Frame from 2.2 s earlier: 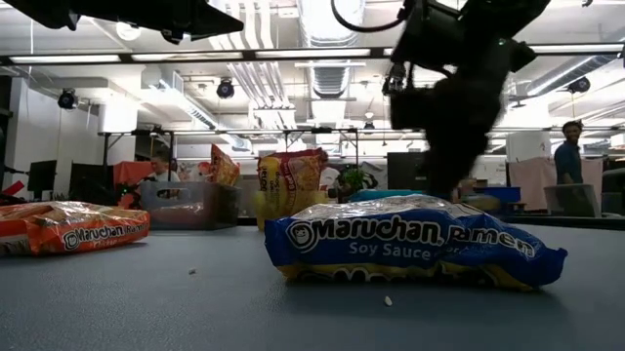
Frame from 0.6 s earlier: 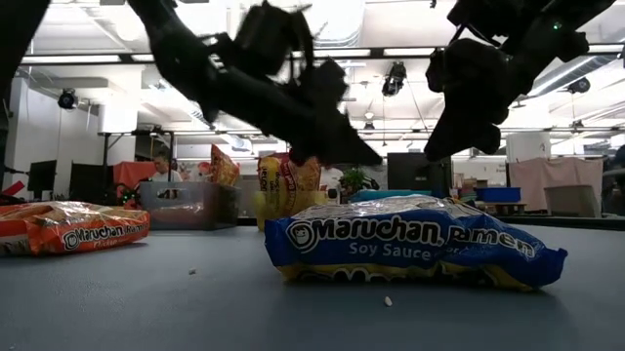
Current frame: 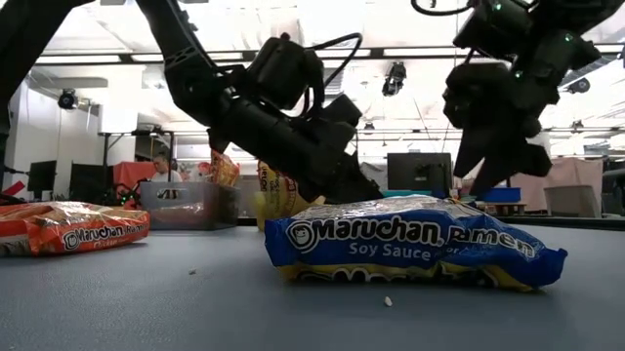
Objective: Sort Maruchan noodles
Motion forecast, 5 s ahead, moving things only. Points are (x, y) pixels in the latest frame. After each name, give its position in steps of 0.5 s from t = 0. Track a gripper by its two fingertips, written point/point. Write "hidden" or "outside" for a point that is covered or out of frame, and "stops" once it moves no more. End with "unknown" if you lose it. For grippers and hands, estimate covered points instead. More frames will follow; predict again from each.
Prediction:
blue ramen packet: hidden hidden hidden (412, 202) (401, 180) (394, 155) (393, 151) (393, 163) (393, 176) (393, 184) (393, 184)
robot's left gripper: (387, 209)/(387, 209) (384, 216)/(384, 216) (383, 218)/(383, 218) (381, 212)/(381, 212) (365, 170)/(365, 170) (329, 50)/(329, 50) (312, 47)/(312, 47) (312, 49)/(312, 49) (311, 50)/(311, 50) stops
robot's right gripper: (460, 176)/(473, 192) (439, 194)/(460, 221) (410, 208)/(424, 232) (412, 201)/(418, 214) (404, 164)/(409, 178) (395, 132)/(401, 143) (393, 141)/(400, 148) (379, 170)/(387, 176) (398, 174)/(410, 178) (398, 166)/(409, 169) (375, 146)/(379, 148)

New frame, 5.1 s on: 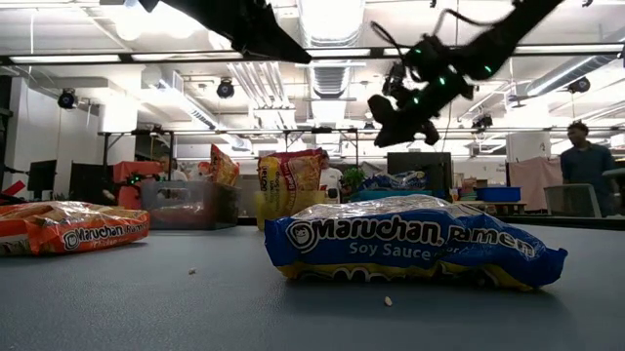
blue ramen packet: (394, 184) (392, 185) (384, 188) (377, 188) (372, 186) stops
orange chicken ramen packet: (62, 228) (62, 228) (62, 228) (62, 228) (62, 228) (62, 228) (62, 228) (61, 227) (60, 226) (71, 224) (136, 219)
teal plastic bin: (390, 210) (390, 210) (388, 210) (381, 210) stops
robot's left gripper: (308, 58)/(308, 58) (305, 63)/(305, 63) (305, 63)/(305, 63) (305, 63)/(305, 63) (305, 63)/(305, 63) (303, 70)/(303, 70) (282, 123)/(282, 123) (162, 161)/(162, 161) (135, 191)/(122, 187) (133, 225)/(119, 226) (207, 202)/(207, 202)
robot's right gripper: (376, 143)/(378, 144) (386, 172)/(386, 172) (369, 177)/(369, 177) (362, 180)/(362, 180) (355, 173)/(355, 173) (361, 127)/(361, 127) (392, 115)/(392, 115) (394, 93)/(394, 93) (402, 119)/(402, 120) stops

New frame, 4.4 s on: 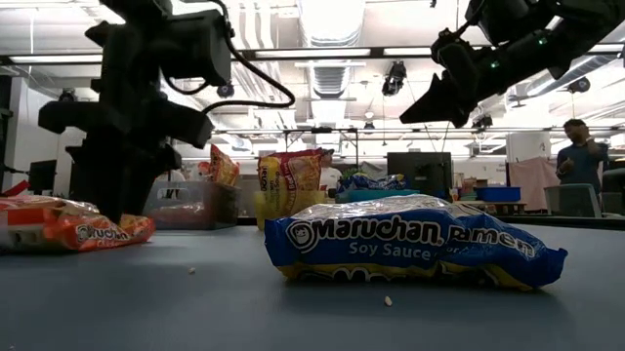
orange chicken ramen packet: (59, 225) (123, 220) (183, 223) (194, 224) (194, 224) (192, 222) (189, 219) (195, 139) (190, 94) (175, 129) (174, 158)
robot's left gripper: (131, 223)/(115, 222) (195, 209)/(195, 209) (249, 146)/(249, 146) (244, 146)/(242, 143) (263, 188)/(262, 185) (271, 237)/(273, 236) (272, 230)/(272, 230) (277, 111)/(277, 111) (212, 57)/(212, 57) (203, 129)/(203, 129) (207, 155)/(207, 155)

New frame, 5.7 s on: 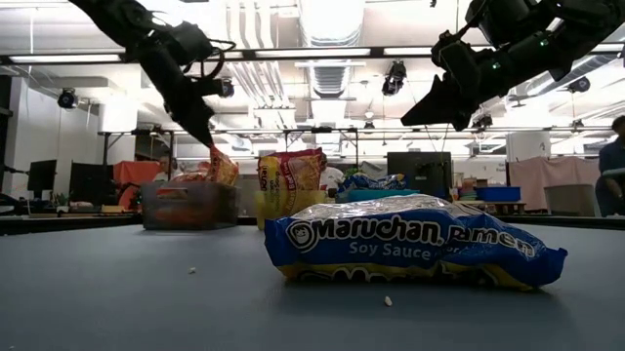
robot's left gripper: (208, 144)/(211, 146) (192, 160)/(192, 160) (184, 184)/(184, 184) (194, 155)/(194, 155) (183, 189)/(183, 189) (173, 169)/(173, 169) (170, 176)/(170, 176) (222, 102)/(222, 102) (247, 57)/(247, 57) (264, 51)/(264, 51) (269, 58)/(269, 58)
robot's right gripper: (402, 122)/(402, 122) (402, 122)/(402, 122) (402, 122)/(402, 122) (402, 122)/(402, 122) (402, 123)/(402, 123) (402, 123)/(402, 123) (401, 121)/(401, 121) (387, 92)/(387, 92) (383, 109)/(383, 109) (441, 185)/(441, 185) (425, 228)/(425, 228)

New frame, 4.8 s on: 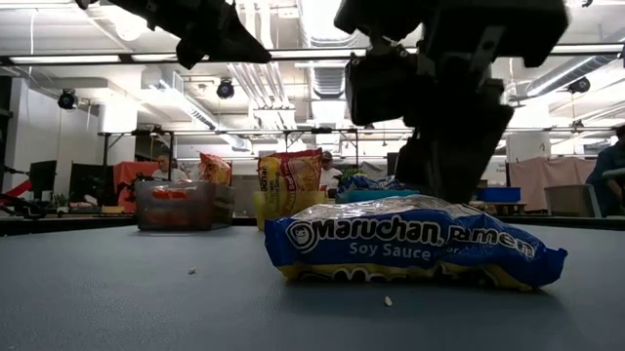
blue soy sauce ramen packet: (412, 242) (395, 238) (395, 238) (395, 238) (388, 234) (373, 226) (369, 226) (368, 226) (368, 226) (367, 222) (371, 213)
robot's left gripper: (268, 57)/(268, 57) (269, 57)/(269, 57) (303, 72)/(303, 72) (374, 144)/(374, 144) (389, 207)/(389, 207) (367, 195)/(367, 195) (334, 197)/(334, 197) (318, 219)/(318, 219) (308, 232)/(308, 232) (306, 235)/(306, 235) (315, 228)/(315, 228)
robot's right gripper: (456, 222)/(456, 222) (384, 223)/(384, 223) (432, 184)/(432, 184) (441, 156)/(441, 156) (434, 152)/(434, 152) (432, 153)/(432, 153) (453, 185)/(453, 185) (437, 164)/(445, 182) (423, 184)/(442, 219) (381, 194)/(396, 234) (378, 184)/(384, 207)

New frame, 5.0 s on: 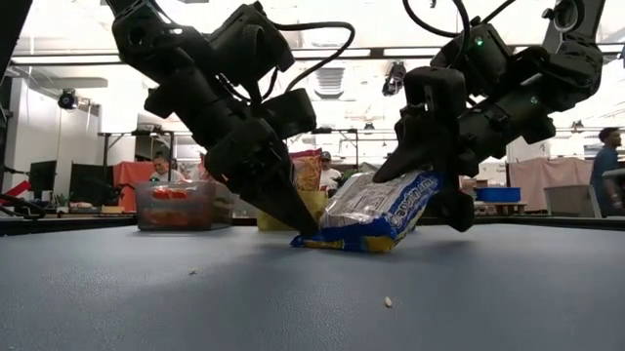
blue soy sauce ramen packet: (371, 213) (366, 178) (377, 144) (383, 132) (377, 135) (370, 149) (370, 158) (370, 163) stops
robot's left gripper: (315, 228)/(315, 228) (314, 179)/(314, 179) (298, 32)/(298, 32) (275, 28)/(275, 28) stops
robot's right gripper: (378, 184)/(384, 207) (377, 175)/(380, 190) (378, 118)/(380, 129) (389, 100)/(390, 93) (387, 135)/(384, 126) (377, 149)/(374, 140) (378, 158)/(374, 150) stops

